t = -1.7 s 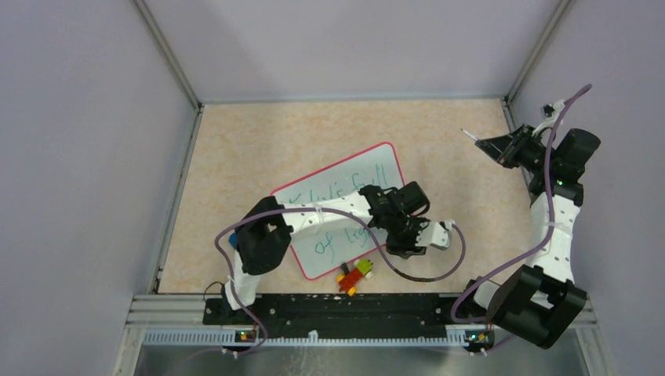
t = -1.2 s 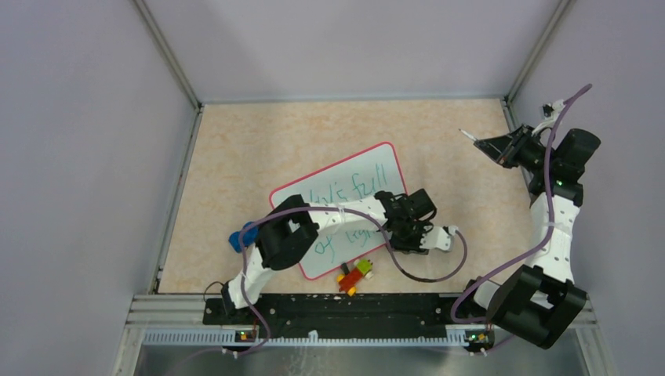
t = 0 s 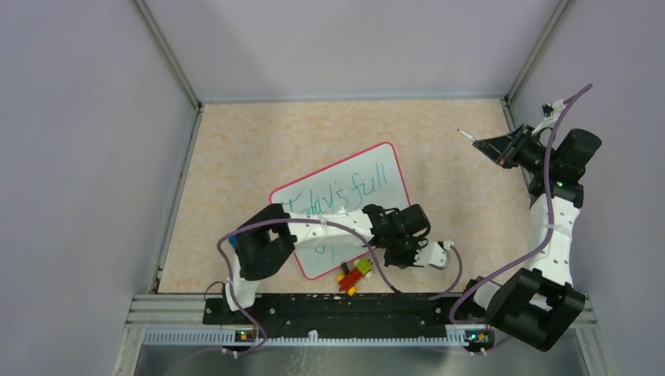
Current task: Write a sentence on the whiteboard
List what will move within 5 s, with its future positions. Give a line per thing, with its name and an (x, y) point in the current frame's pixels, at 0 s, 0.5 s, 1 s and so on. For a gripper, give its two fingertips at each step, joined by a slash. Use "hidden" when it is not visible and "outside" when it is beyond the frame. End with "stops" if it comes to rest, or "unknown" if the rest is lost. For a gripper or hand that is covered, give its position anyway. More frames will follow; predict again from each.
white marker pen: (477, 141) (468, 141) (455, 145) (429, 164) (415, 178) (407, 182) (404, 180) (402, 181) (401, 182) stops
robot's left gripper: (404, 265)/(404, 267) (409, 243)/(408, 246) (384, 200)/(384, 202) (370, 184)/(370, 186) stops
robot's right gripper: (476, 143)/(477, 143) (473, 142)/(474, 142) (454, 145)/(455, 145) (430, 164)/(430, 163) (416, 180)/(416, 179) (410, 181)/(410, 181) (406, 180)/(406, 179) (405, 181)/(405, 180) (402, 182)/(402, 181) stops

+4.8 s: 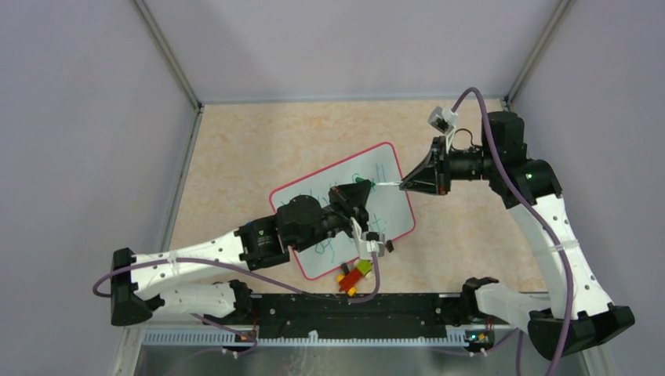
white marker pen: (398, 184) (398, 185) (398, 186) (398, 186) (398, 185) (398, 185) (398, 185) (397, 185) (395, 182) (391, 185) (400, 164)
green marker cap: (366, 182) (366, 182) (366, 183) (365, 183) (365, 184) (365, 185) (365, 184) (367, 184) (370, 182) hidden (380, 158)
robot's left gripper: (370, 183)/(370, 185) (367, 183)/(367, 185) (370, 182)/(370, 184) (367, 186)/(367, 188) (369, 186)/(369, 188) (368, 184)/(368, 187) (370, 182)/(370, 185) (374, 184)/(374, 186) (380, 180)/(380, 183) (381, 186)/(381, 189) (381, 164)/(382, 192)
robot's right gripper: (400, 184)/(400, 183) (400, 185)/(400, 184) (399, 185)/(399, 184) (399, 185)/(400, 184) (399, 184)/(399, 184) (399, 185)/(399, 184) (399, 185)/(399, 184) (399, 185)/(399, 184) (397, 181)/(397, 180) (391, 186)/(392, 186) (401, 163)/(401, 162)

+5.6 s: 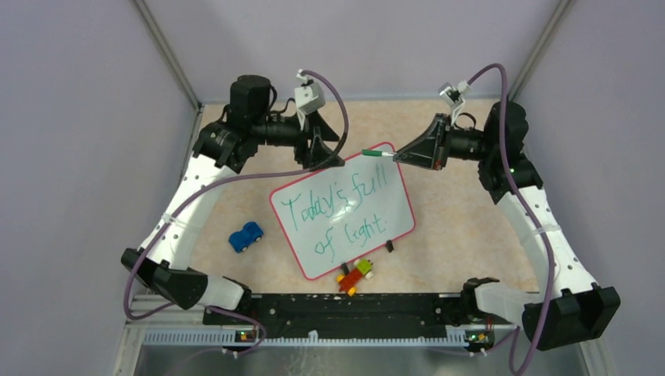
white marker pen: (394, 156) (386, 166) (382, 169) (379, 171) (378, 173) (378, 178) (380, 178) (382, 191) (380, 206) (374, 217) (375, 210)
green marker cap: (372, 153) (363, 165) (360, 169) (357, 171) (357, 173) (355, 178) (356, 178) (356, 187) (354, 196) (351, 204) hidden
robot's left gripper: (340, 139)/(345, 162) (352, 163)/(352, 186) (360, 176)/(360, 183) (361, 179)/(361, 182) (361, 181)/(361, 185) (358, 175)/(358, 184) (358, 179)/(358, 183) (351, 175)/(351, 178) (348, 200)/(347, 202) (350, 197)/(348, 199) (356, 182)/(341, 207)
robot's right gripper: (394, 156)/(394, 155) (384, 167)/(384, 166) (380, 171)/(380, 170) (378, 173)/(378, 172) (377, 174)/(377, 174) (375, 178)/(375, 177) (375, 177)/(375, 176) (380, 184)/(381, 172) (376, 204)/(378, 193) (367, 218)/(369, 209) (369, 206)/(369, 206)

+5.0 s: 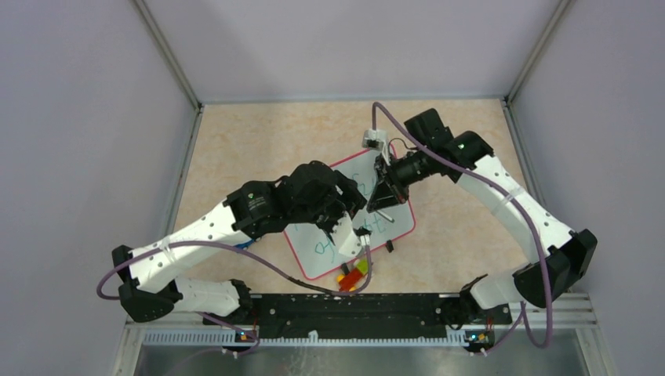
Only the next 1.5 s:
white marker pen: (375, 210) (434, 147) (450, 168) (465, 190)
green marker cap: hidden (425, 125) (442, 149) (459, 173)
robot's left gripper: (356, 183)/(341, 207) (318, 115)/(333, 152) (246, 126)/(272, 133) (237, 146)/(262, 148)
robot's right gripper: (368, 207)/(368, 207) (433, 147)/(433, 147) (461, 180)/(461, 180) (468, 194)/(468, 194)

